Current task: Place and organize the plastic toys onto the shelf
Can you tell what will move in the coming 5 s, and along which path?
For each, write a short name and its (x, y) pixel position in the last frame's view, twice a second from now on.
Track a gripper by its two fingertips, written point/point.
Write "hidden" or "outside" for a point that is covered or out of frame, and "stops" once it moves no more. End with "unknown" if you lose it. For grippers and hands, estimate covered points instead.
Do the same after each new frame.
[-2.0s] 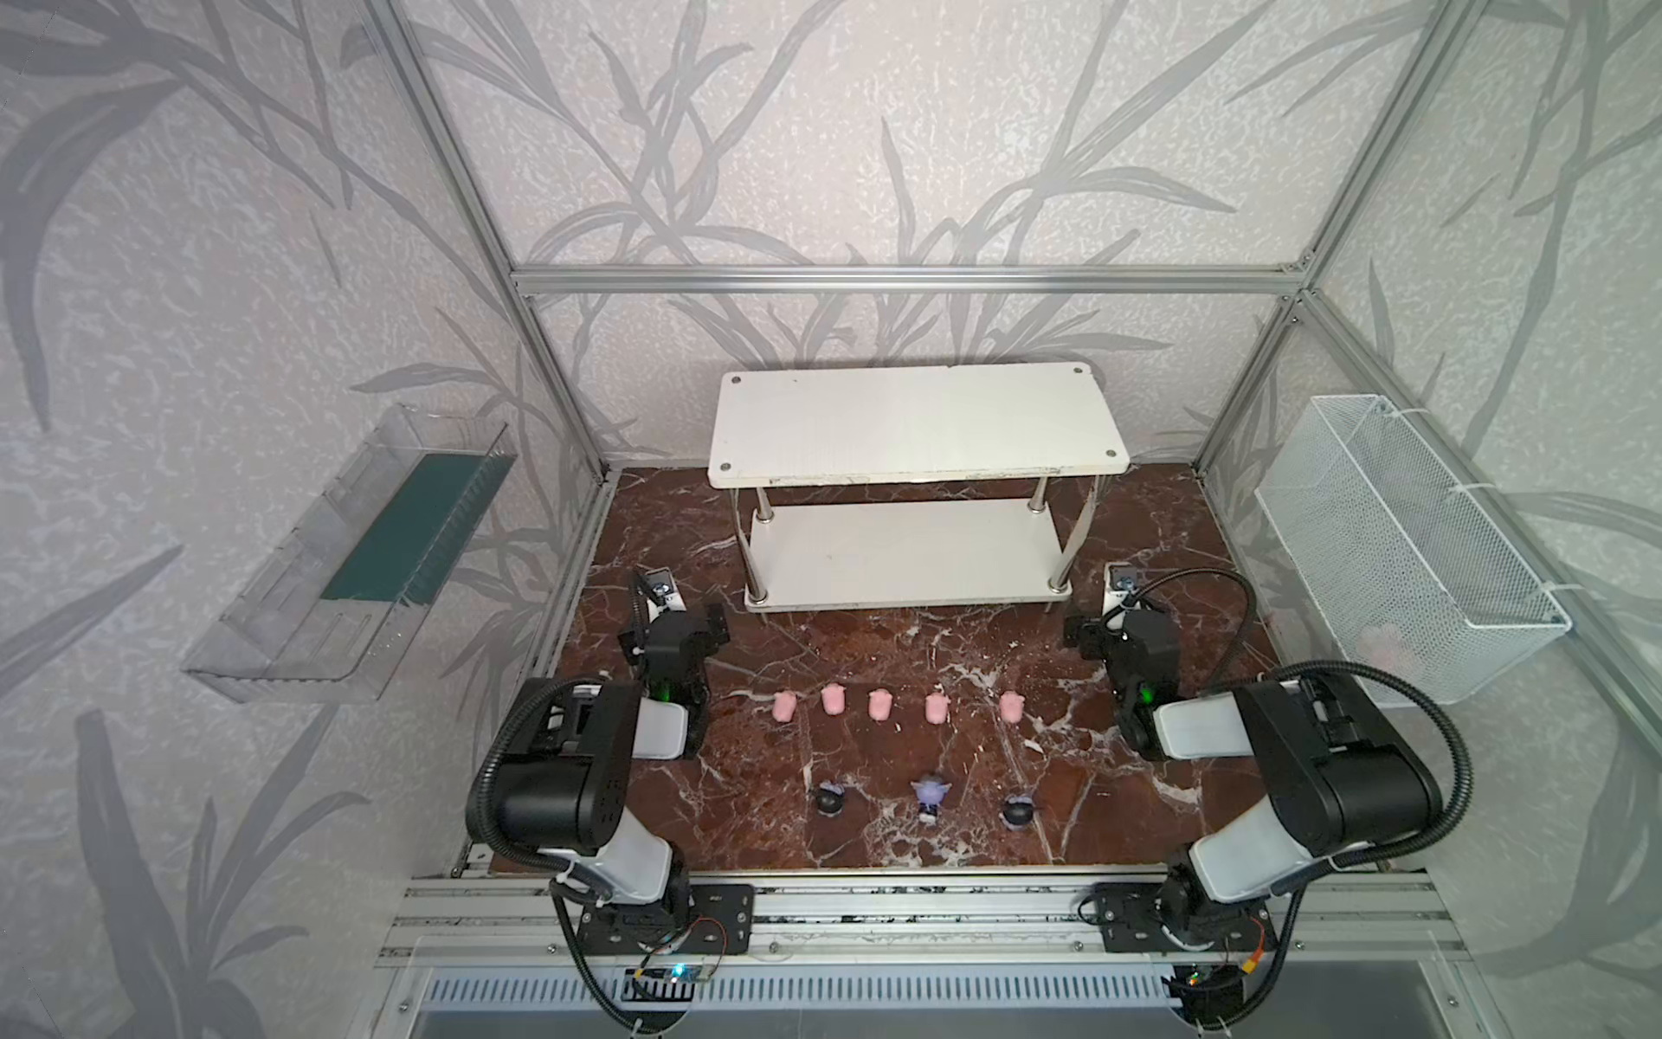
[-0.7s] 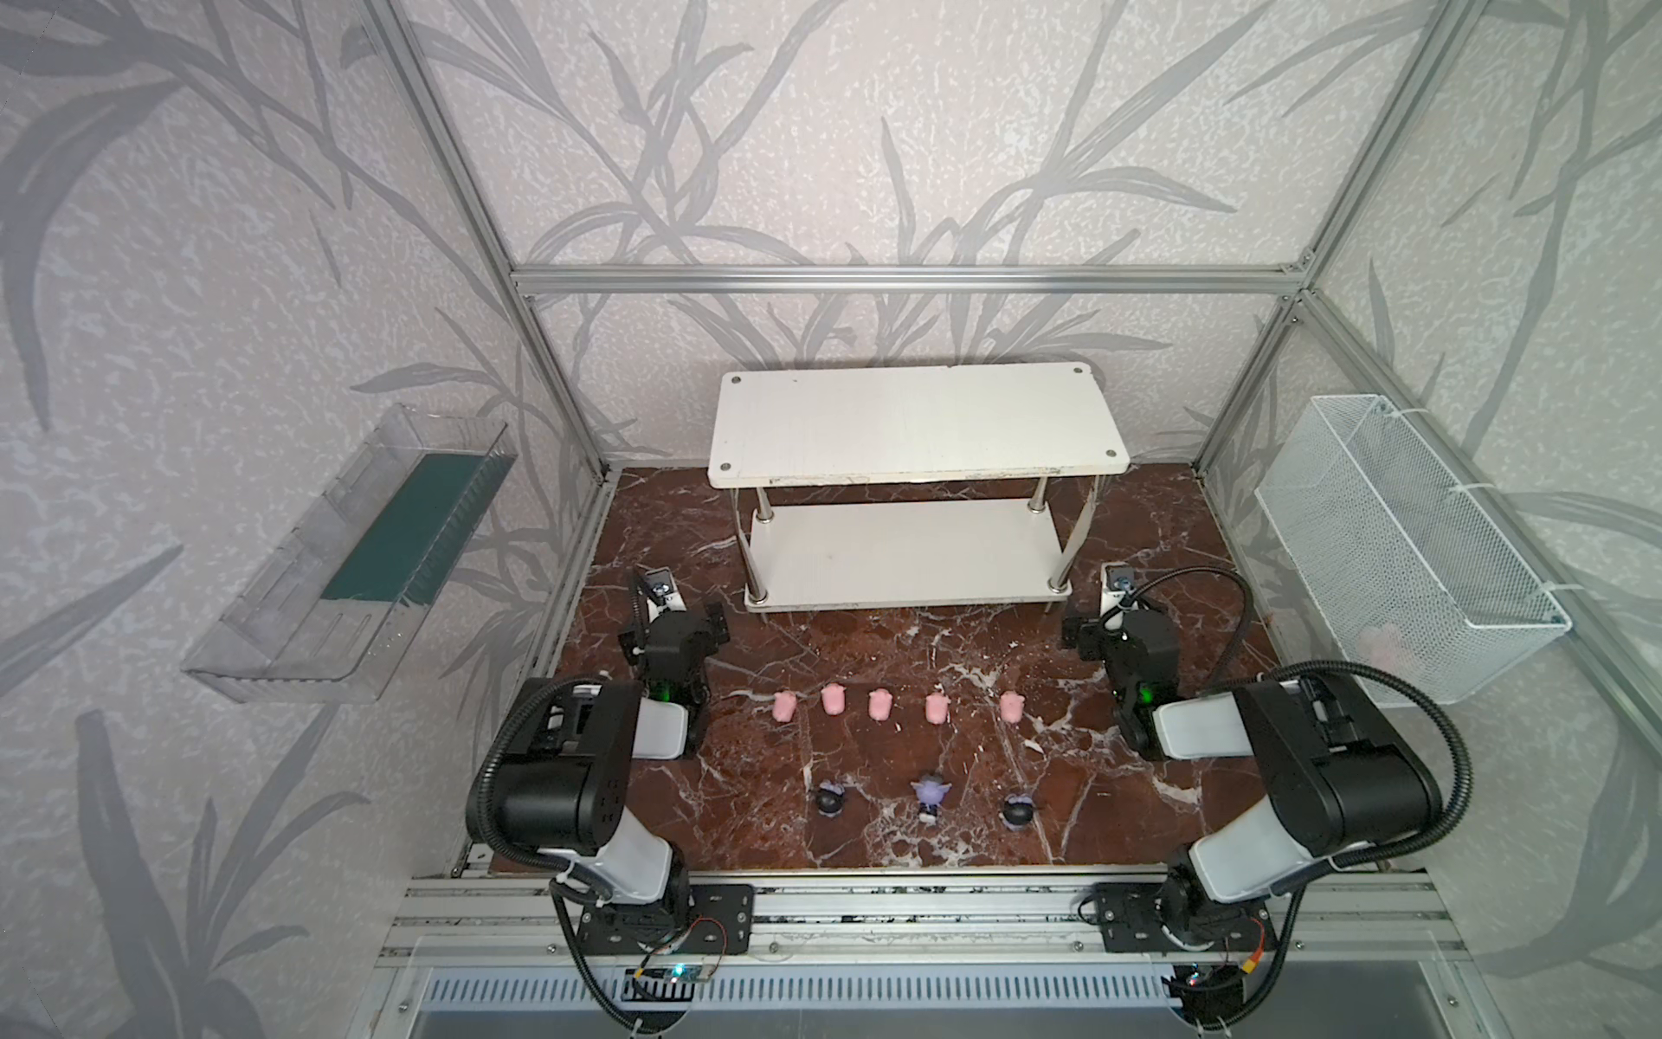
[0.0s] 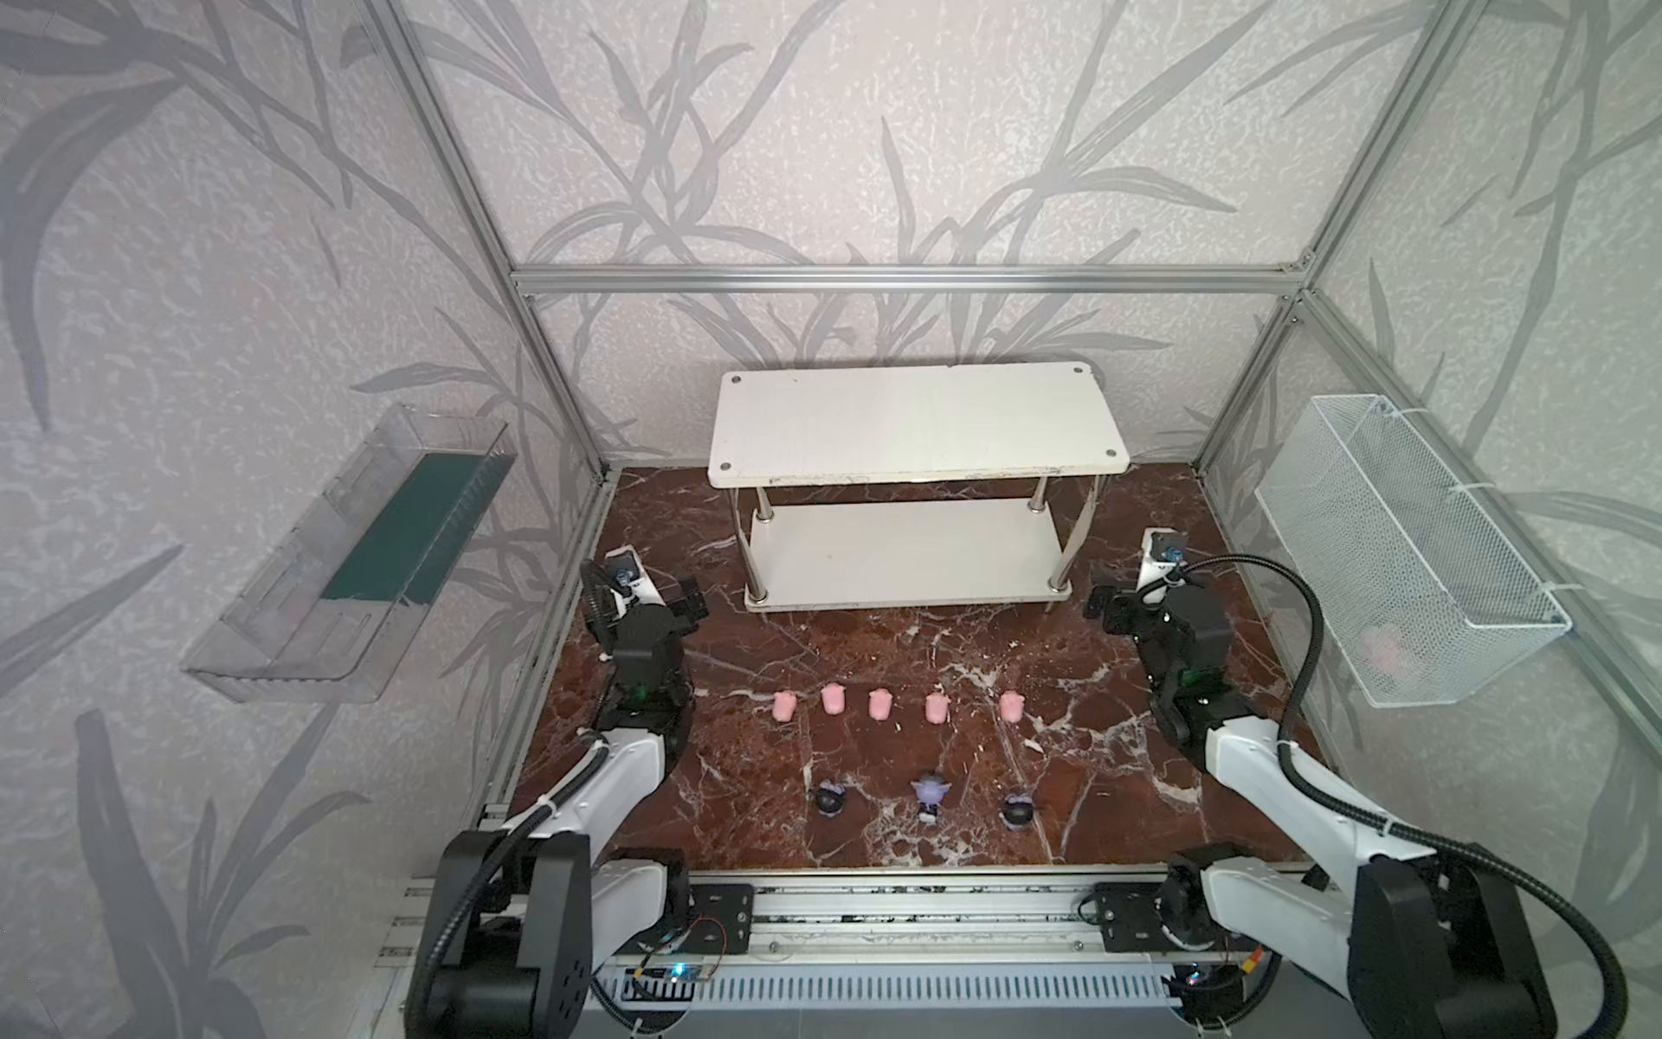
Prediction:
robot's left gripper: (607, 588)/(673, 565) (615, 620)/(678, 583) (622, 656)/(686, 618) (642, 650)/(705, 617) (645, 646)/(709, 614) stops
robot's right gripper: (1093, 564)/(1164, 566) (1050, 638)/(1117, 636) (1005, 718)/(1065, 711) (991, 711)/(1043, 709) (985, 699)/(1033, 697) (992, 702)/(1028, 701) (997, 702)/(1017, 701) (1003, 646)/(1022, 644) (1008, 583)/(1027, 578) (1006, 567)/(1024, 562) (1005, 564)/(1024, 558)

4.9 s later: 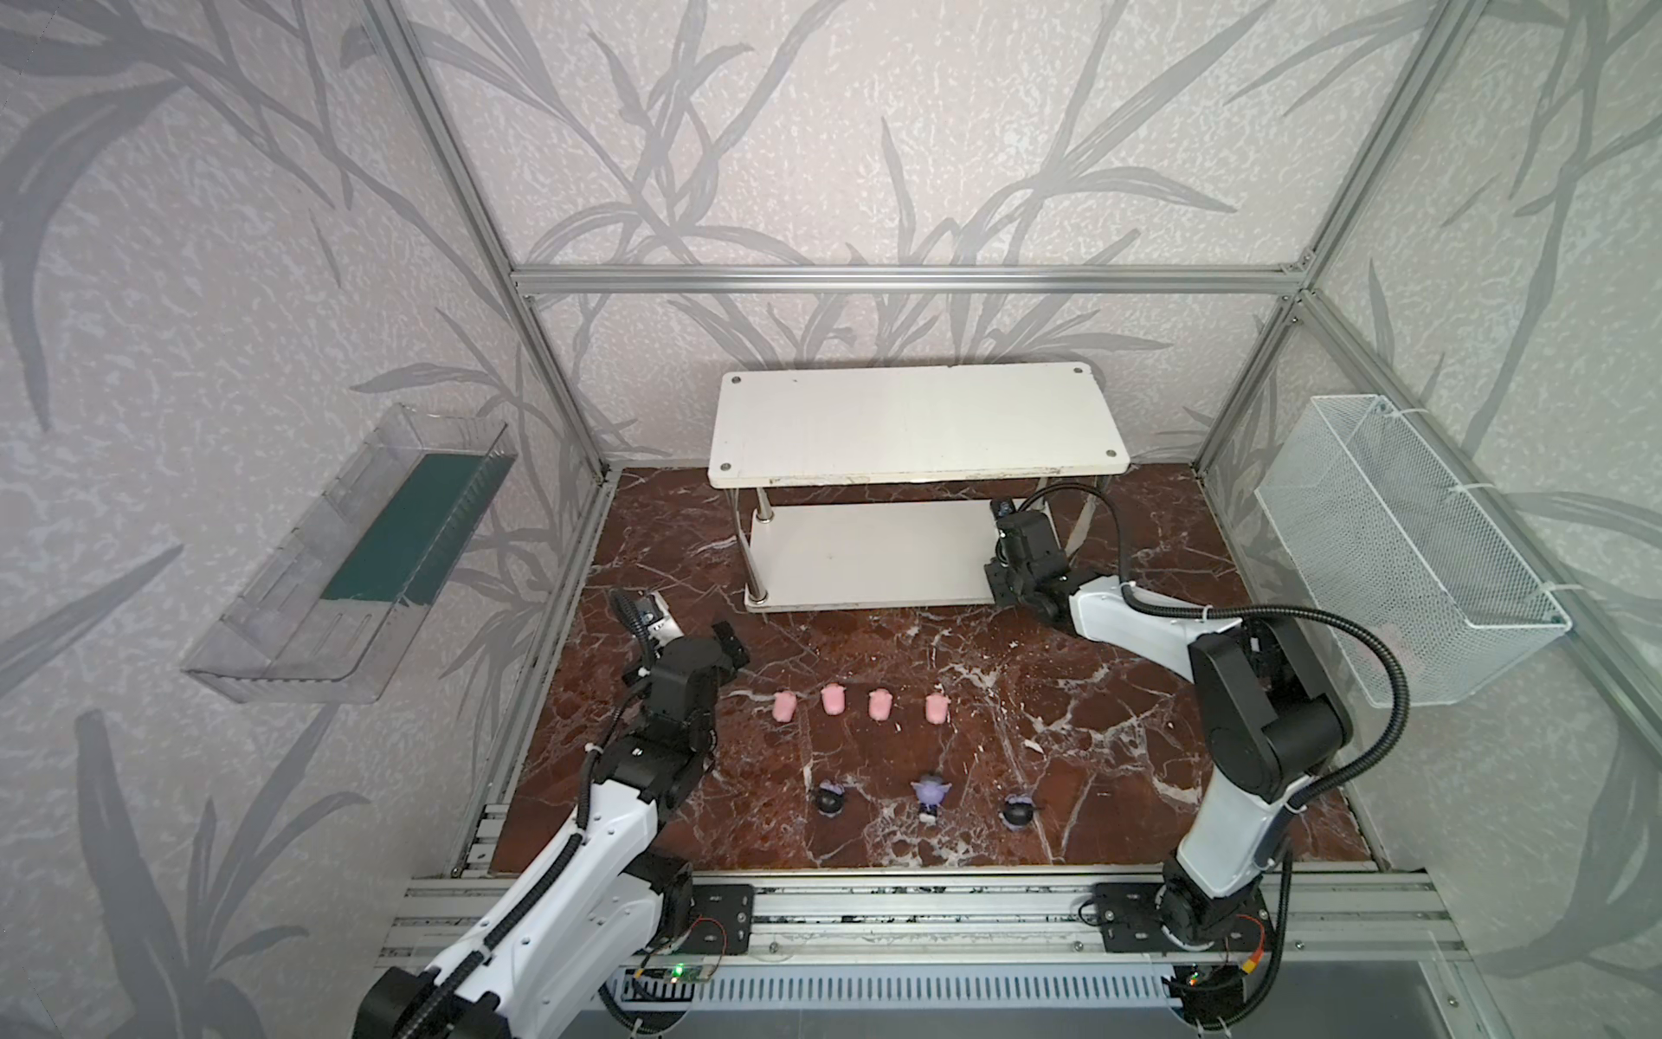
robot's right gripper: (1004, 564)/(1023, 558) (1001, 560)/(1029, 551) (998, 552)/(1032, 543) (976, 599)/(1011, 591) (935, 690)/(972, 681) (923, 720)/(957, 714) (915, 710)/(946, 704) (925, 706)/(946, 702) (949, 633)/(970, 630) (970, 575)/(990, 573) (964, 574)/(983, 573)

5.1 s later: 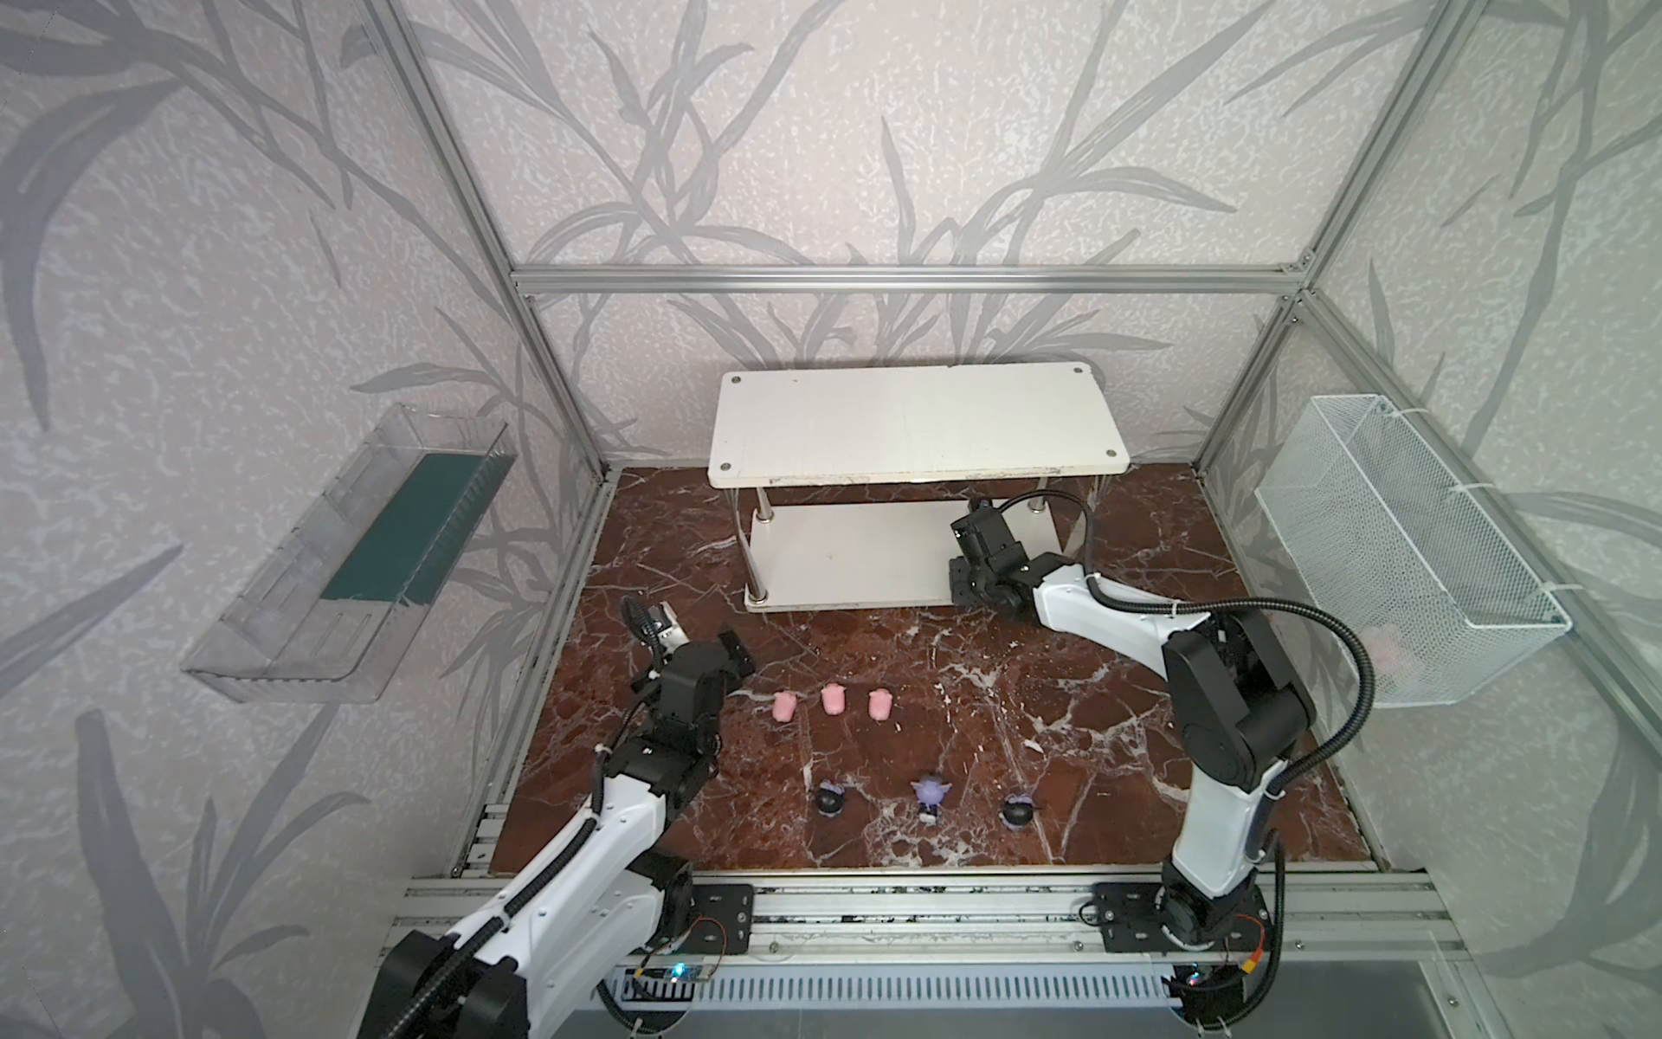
robot's right gripper: (964, 571)/(983, 569) (960, 563)/(981, 562) (951, 565)/(986, 562) (954, 557)/(991, 553) (905, 648)/(944, 635) (861, 696)/(902, 680) (861, 709)/(902, 696) (861, 709)/(894, 699) (867, 708)/(886, 702) (882, 684)/(903, 677) (920, 591)/(941, 586)

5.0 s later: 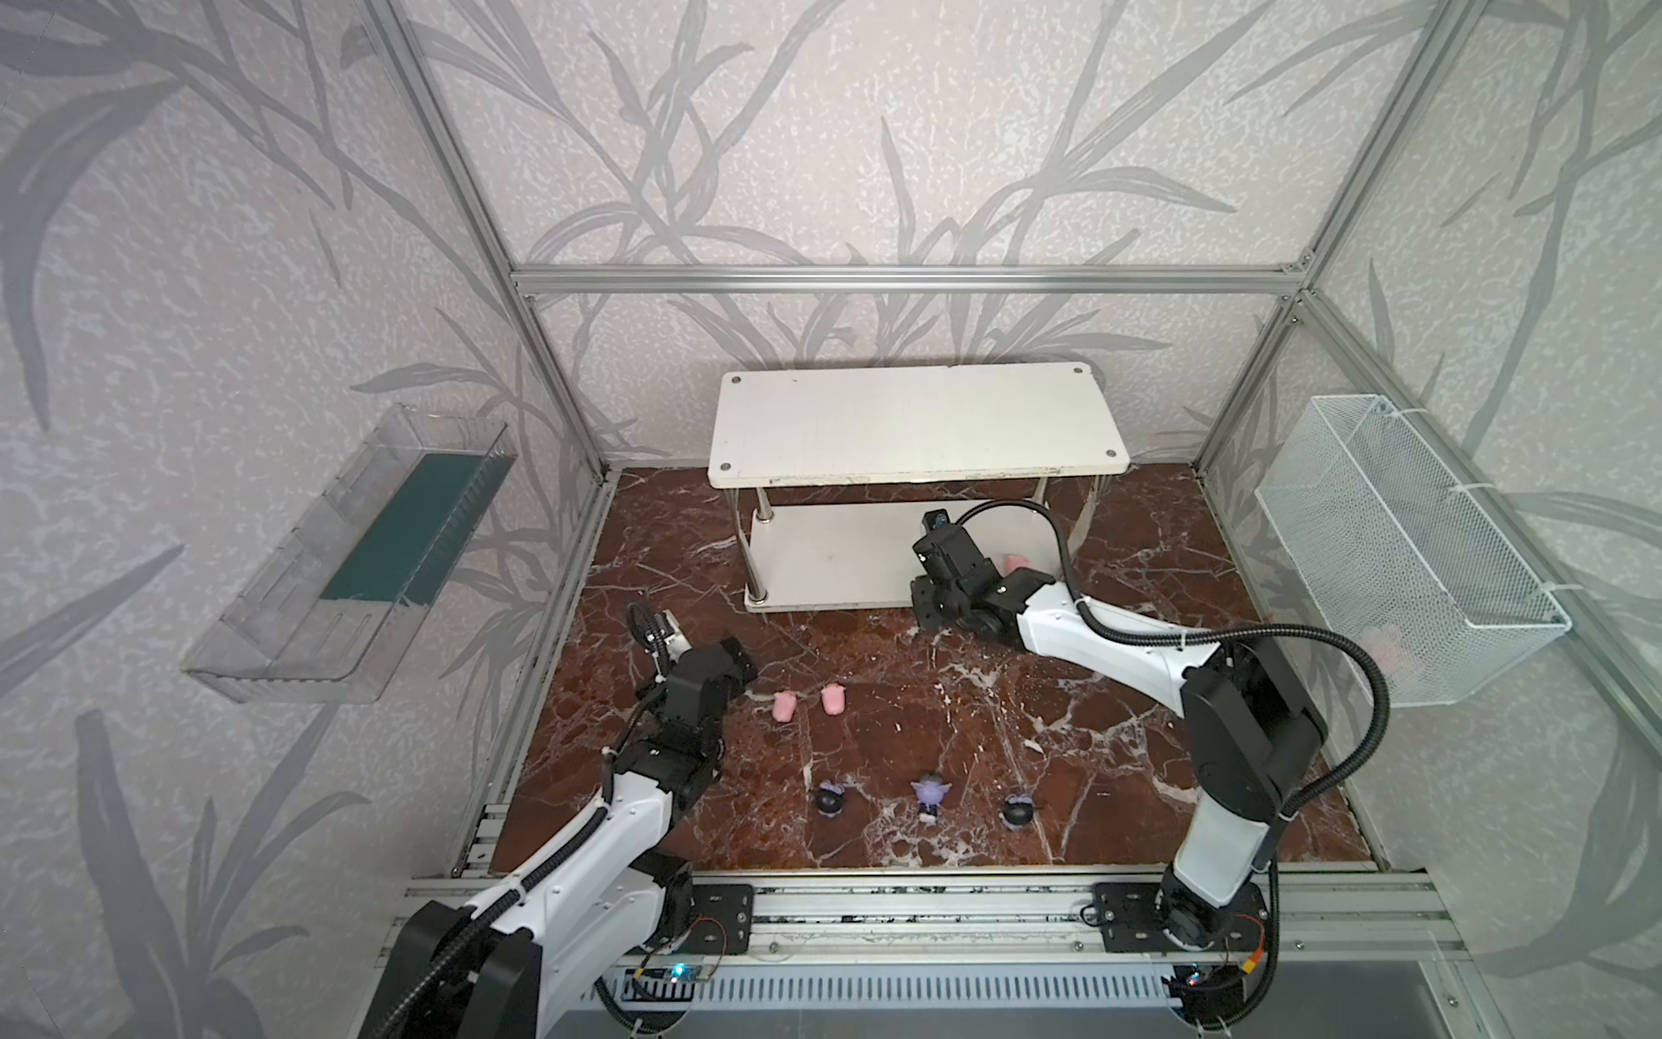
robot's left gripper: (668, 666)/(728, 635) (668, 667)/(727, 637) (667, 667)/(726, 637) (666, 668)/(725, 637) (667, 665)/(726, 635) (692, 668)/(750, 643) (735, 684)/(793, 671) (754, 701)/(801, 697) (762, 706)/(802, 705) (774, 707)/(804, 707) (781, 706)/(800, 706)
robot's right gripper: (920, 591)/(941, 586) (916, 566)/(936, 561) (921, 562)/(941, 557) (917, 567)/(947, 560) (916, 553)/(952, 545) (927, 572)/(962, 565) (955, 630)/(993, 619) (963, 654)/(1001, 645) stops

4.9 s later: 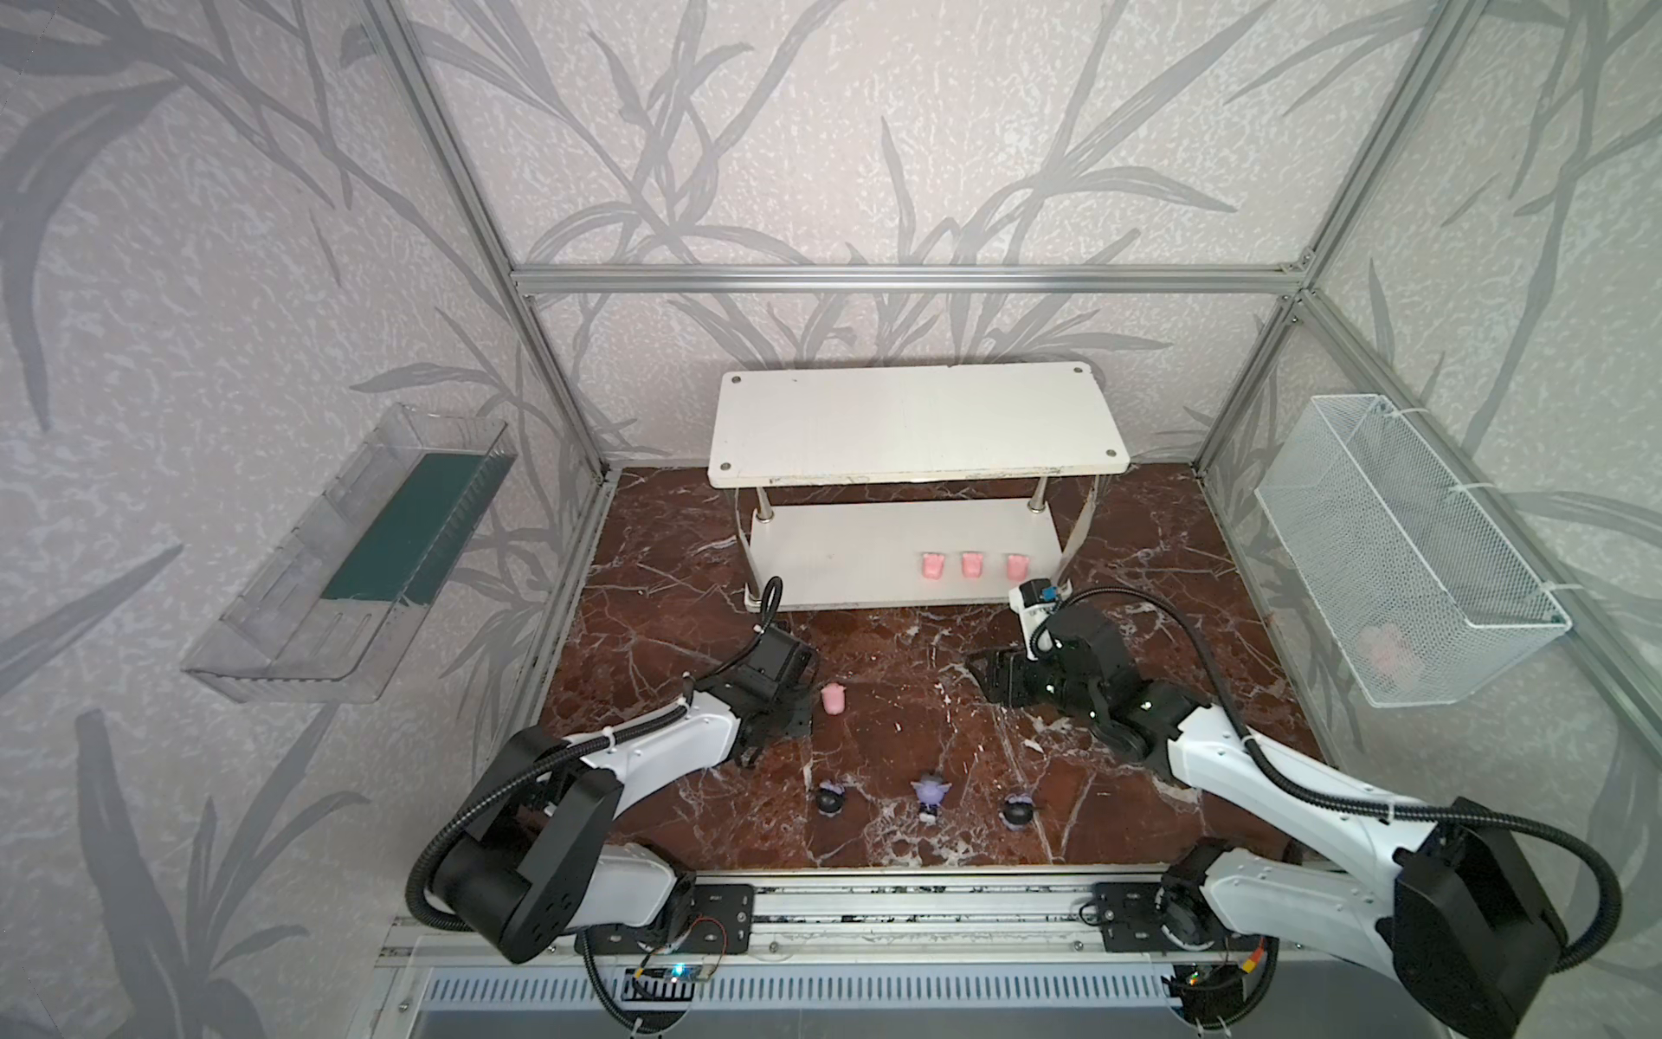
robot's left gripper: (780, 707)/(800, 707) (793, 649)/(812, 648) (805, 616)/(824, 615) (807, 591)/(826, 591) (810, 581)/(829, 582) (810, 577)/(828, 577) (804, 574)/(822, 573) (798, 571)/(821, 570) (792, 570)/(832, 568) (795, 590)/(839, 588) (800, 631)/(848, 631)

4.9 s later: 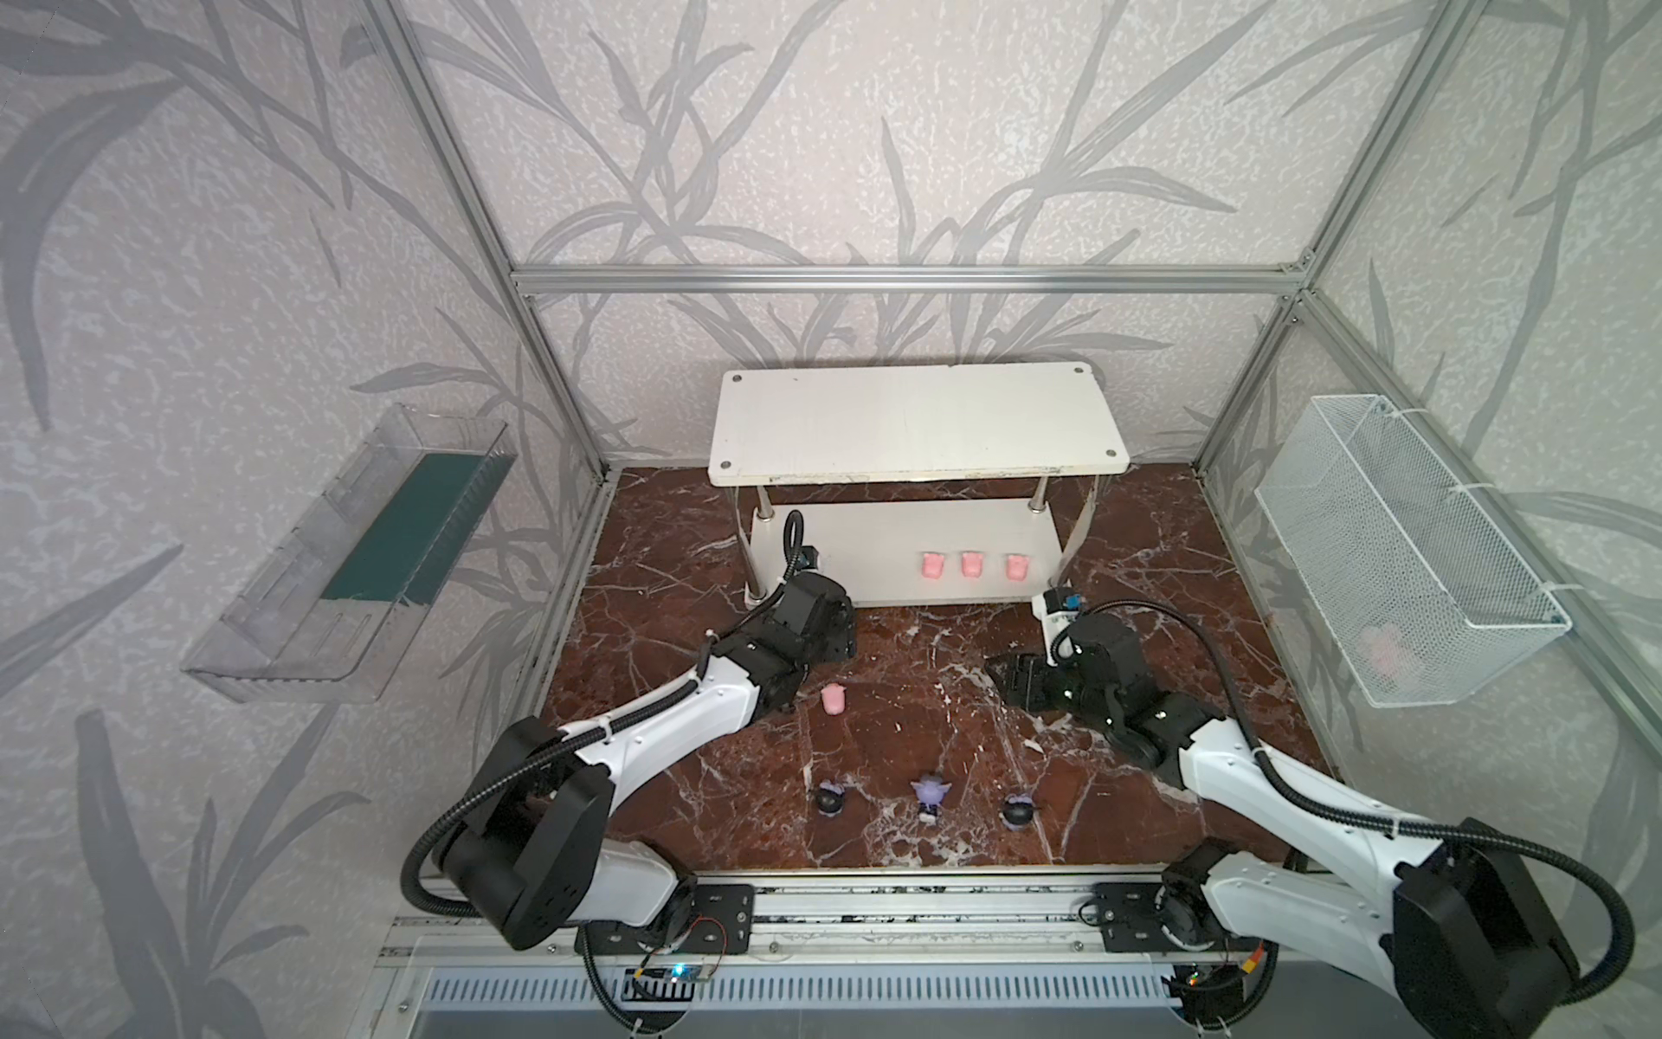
robot's left gripper: (801, 618)/(848, 617) (804, 679)/(853, 678) (815, 707)/(858, 703) (820, 709)/(855, 706) (823, 702)/(851, 699) (827, 699)/(845, 698) (854, 646)/(872, 646) (876, 615)/(894, 616) (865, 593)/(882, 593) (862, 573)/(879, 573) (874, 573)/(890, 573)

